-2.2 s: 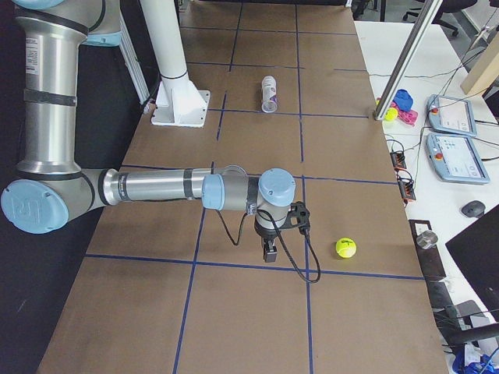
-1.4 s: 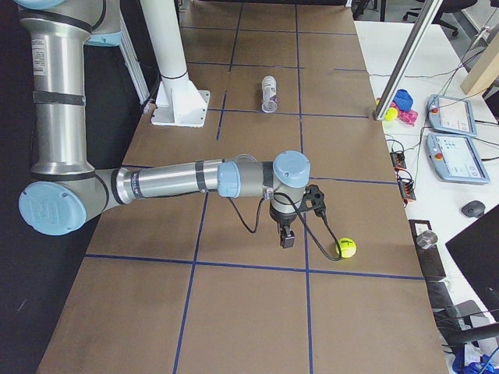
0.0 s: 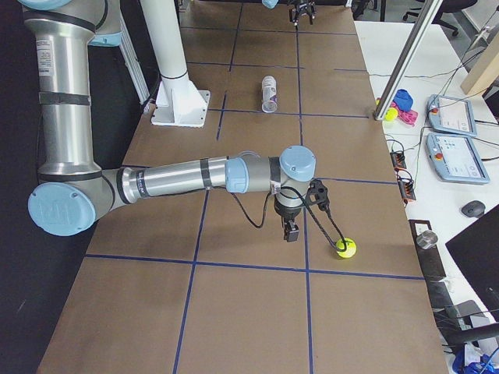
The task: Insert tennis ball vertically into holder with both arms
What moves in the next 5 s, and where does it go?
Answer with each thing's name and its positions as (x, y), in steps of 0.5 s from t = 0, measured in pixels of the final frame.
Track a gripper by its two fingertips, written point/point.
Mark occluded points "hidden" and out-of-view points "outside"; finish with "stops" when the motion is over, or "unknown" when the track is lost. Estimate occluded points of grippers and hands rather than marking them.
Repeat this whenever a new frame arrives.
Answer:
robot's left gripper: (311, 26)/(298, 31) (305, 55)/(290, 59) (291, 77)/(274, 82) (280, 85)/(263, 90) (280, 93)/(263, 97) (276, 98)/(259, 101) (277, 103)/(260, 106) (277, 103)/(260, 107) (277, 104)/(261, 107) (277, 104)/(263, 107) (284, 97)/(270, 101)

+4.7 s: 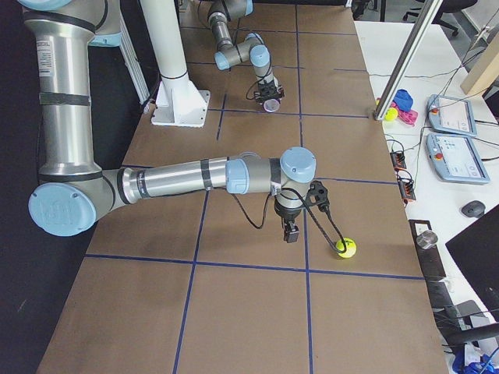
clear tennis ball can: (271, 94) (279, 81) (278, 75) (277, 70) (280, 75) (281, 83) (279, 91) stops
robot's left gripper: (279, 103)/(265, 106) (288, 87)/(274, 92) (293, 73)/(277, 78) (290, 65)/(274, 69) (290, 62)/(274, 65) (293, 74)/(278, 78) (289, 81)/(275, 84) stops
robot's right gripper: (280, 213)/(287, 238) (279, 213)/(287, 238) (280, 213)/(287, 238) (280, 213)/(287, 238) (280, 213)/(287, 237) (280, 212)/(287, 237) (280, 212)/(288, 237) (282, 211)/(289, 236) (291, 196)/(300, 219) (298, 175)/(309, 194) (299, 171)/(308, 189)

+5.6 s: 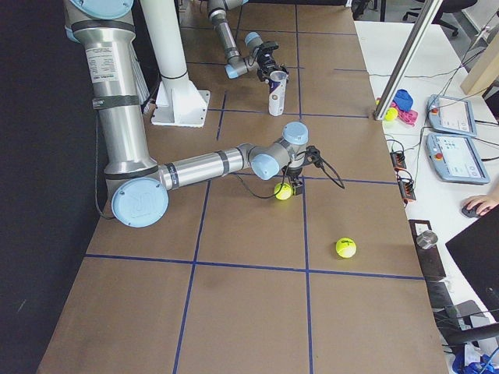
yellow tennis ball: (282, 191) (284, 185) (286, 179) (288, 172) (292, 133) (295, 89) (281, 66) (278, 65) hidden hidden hidden
robot's right gripper: (286, 177)/(294, 194) (281, 184)/(289, 201) (280, 183)/(288, 198) (285, 168)/(291, 180) (296, 128)/(301, 139) (297, 85)/(299, 97) (282, 62)/(282, 72) (279, 61)/(279, 71) (280, 64)/(280, 74) (280, 61)/(280, 74) (283, 63)/(283, 76)

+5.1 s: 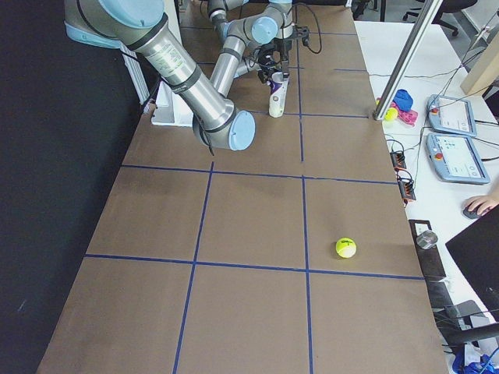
yellow tennis ball: (345, 248) (345, 248) (345, 248) (345, 248) (345, 248) (345, 248) (345, 248) (346, 246) (347, 244) (348, 243) (350, 209)
robot's right gripper: (285, 65)/(286, 78) (303, 88)/(308, 102) (317, 118)/(327, 133) (334, 163)/(348, 181) (338, 205)/(354, 224) (334, 230)/(352, 248) (333, 240)/(351, 257) (335, 241)/(353, 257) (334, 241)/(351, 256) (338, 242)/(350, 253) (344, 209)/(356, 221)

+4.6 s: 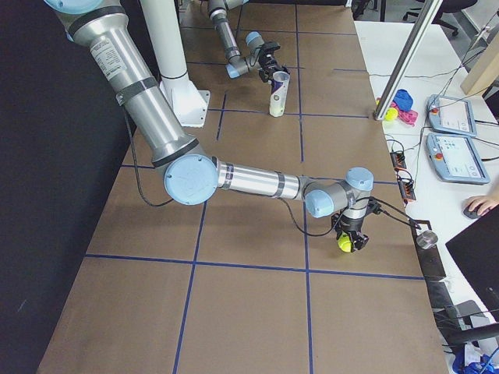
yellow tennis ball: (348, 242) (350, 203) (337, 162) (315, 122) (293, 81) (285, 63) (286, 62) hidden hidden hidden hidden
robot's right gripper: (339, 239)/(352, 250) (344, 202)/(355, 215) (332, 145)/(339, 158) (296, 91)/(299, 102) (281, 65)/(283, 75) (283, 58)/(284, 67) (283, 60)/(284, 69) (282, 62)/(283, 71) (282, 59)/(284, 71) (283, 59)/(286, 72) (296, 72)/(300, 85)

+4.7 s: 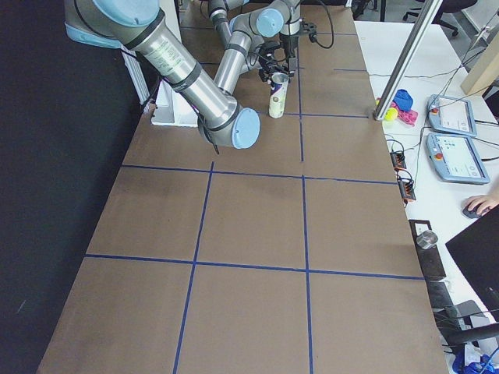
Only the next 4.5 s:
robot's left gripper: (290, 83)/(275, 86) (295, 73)/(279, 77) (301, 61)/(285, 67) (322, 46)/(307, 53) (335, 27)/(322, 36) (330, 9)/(323, 17) outside/(309, 4) outside outside outside
robot's right gripper: (288, 64)/(291, 77) (302, 83)/(308, 97) (313, 116)/(323, 131) (314, 154)/(327, 172) (299, 193)/(312, 215) (273, 224)/(281, 250) (268, 230)/(275, 256) stops

